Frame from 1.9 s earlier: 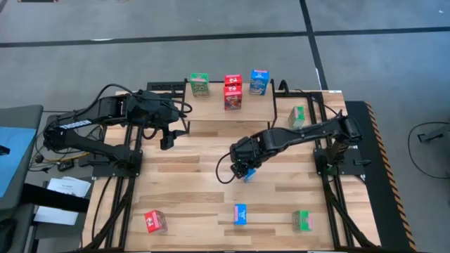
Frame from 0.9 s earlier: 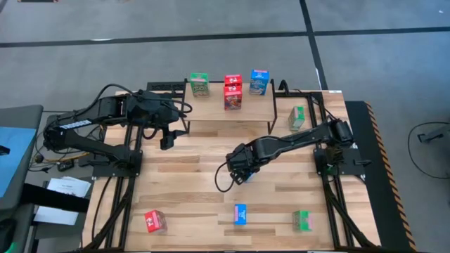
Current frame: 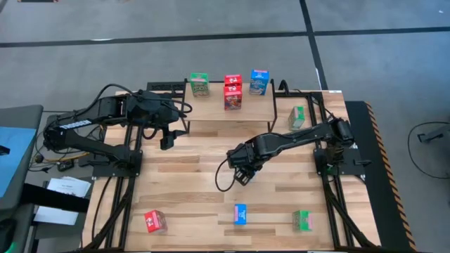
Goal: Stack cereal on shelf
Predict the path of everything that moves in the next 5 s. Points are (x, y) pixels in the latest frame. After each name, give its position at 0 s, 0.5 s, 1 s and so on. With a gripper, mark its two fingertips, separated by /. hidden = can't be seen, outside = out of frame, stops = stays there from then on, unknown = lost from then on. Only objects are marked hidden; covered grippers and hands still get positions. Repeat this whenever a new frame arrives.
blue cereal box: (247, 171) (248, 146) (259, 110) (257, 90) (258, 95) stops
robot's right gripper: (247, 172)/(253, 166) (254, 151)/(257, 142) (264, 118)/(265, 108) (265, 98)/(265, 88) (265, 100)/(265, 91) (264, 103)/(263, 94) (264, 102)/(263, 93) (263, 102)/(263, 90) (264, 100)/(265, 86) (267, 95)/(269, 81) (267, 96)/(274, 82)

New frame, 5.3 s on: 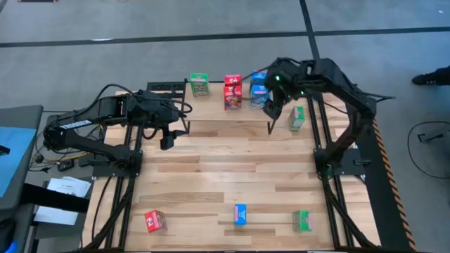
robot's right gripper: (264, 106)/(272, 93) (260, 136)/(268, 123) (265, 174)/(275, 162) (276, 211)/(290, 201) (288, 235)/(305, 229) (297, 242)/(313, 238) (297, 236)/(312, 230) (300, 228)/(315, 224) (307, 224)/(322, 220) (300, 225)/(315, 222) (301, 226)/(316, 224)

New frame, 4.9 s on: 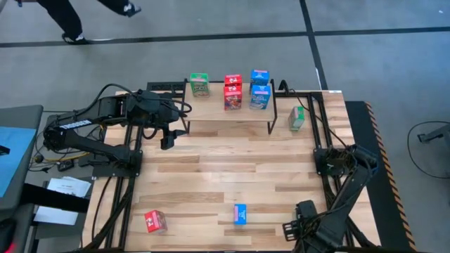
robot's left gripper: (187, 116)/(189, 131) (188, 116)/(189, 131) (188, 116)/(189, 131) (188, 116)/(189, 131) (188, 116)/(189, 131) (187, 117)/(189, 131) (186, 120)/(187, 135) (184, 117)/(185, 137) (188, 120)/(188, 140) (195, 124)/(196, 143) (210, 133)/(209, 153)
robot's right gripper: (300, 225)/(315, 223) (300, 226)/(316, 224) (299, 227)/(314, 224) (299, 228)/(313, 225) (300, 227)/(312, 225) (294, 220)/(305, 215) (276, 204)/(285, 197) (263, 182)/(271, 174) (251, 161)/(255, 151) (243, 154)/(243, 143) (237, 154)/(237, 143)

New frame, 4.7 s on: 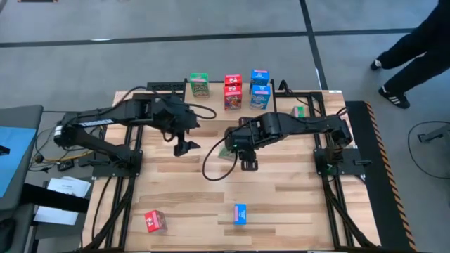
green cereal box: (229, 149) (226, 149) (222, 149) (219, 148) (218, 148) (217, 149) (210, 144) (203, 128) (200, 111) (199, 101) (200, 97)
robot's left gripper: (200, 127)/(200, 147) (216, 135)/(213, 155) (219, 135)/(217, 154) (219, 139)/(216, 152) (219, 140)/(216, 152) (218, 141)/(217, 150) (211, 137)/(209, 146) (197, 121)/(197, 131) (195, 103)/(196, 111) (195, 93)/(196, 101) (194, 91)/(195, 98)
robot's right gripper: (240, 154)/(239, 143) (236, 154)/(236, 143) (230, 154)/(229, 143) (230, 152)/(229, 141) (230, 153)/(230, 141) (230, 154)/(230, 140) (235, 153)/(234, 139) (242, 141)/(241, 126) (260, 132)/(259, 116) (263, 131)/(263, 116) (263, 132)/(263, 116)

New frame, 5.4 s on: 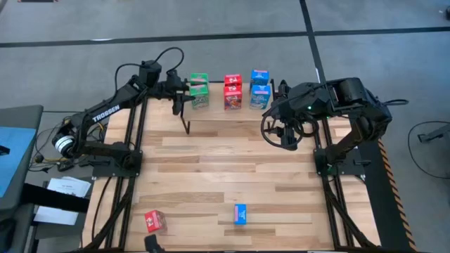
robot's left gripper: (194, 90)/(195, 97) (193, 89)/(194, 96) (192, 89)/(194, 97) (190, 89)/(194, 99) (187, 90)/(191, 100) (182, 83)/(187, 93) (182, 82)/(187, 93) (184, 81)/(190, 92) (183, 79)/(189, 90) (177, 86)/(184, 96) (186, 92)/(192, 103)

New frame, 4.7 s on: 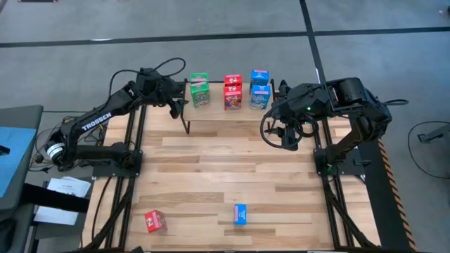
robot's left gripper: (183, 91)/(188, 101) (188, 89)/(194, 99) (186, 88)/(193, 98) (187, 88)/(193, 98) (187, 93)/(193, 104) (197, 107)/(199, 120) (198, 116)/(198, 129) (195, 121)/(195, 134) (195, 124)/(194, 138) stops
robot's right gripper: (265, 132)/(265, 117) (265, 132)/(265, 117) (265, 132)/(265, 117) (265, 132)/(265, 117) (265, 132)/(265, 118) (267, 135)/(271, 123) (268, 145)/(274, 134) (266, 157)/(276, 151) (259, 173)/(270, 168) (250, 187)/(261, 188) (239, 203)/(248, 202)

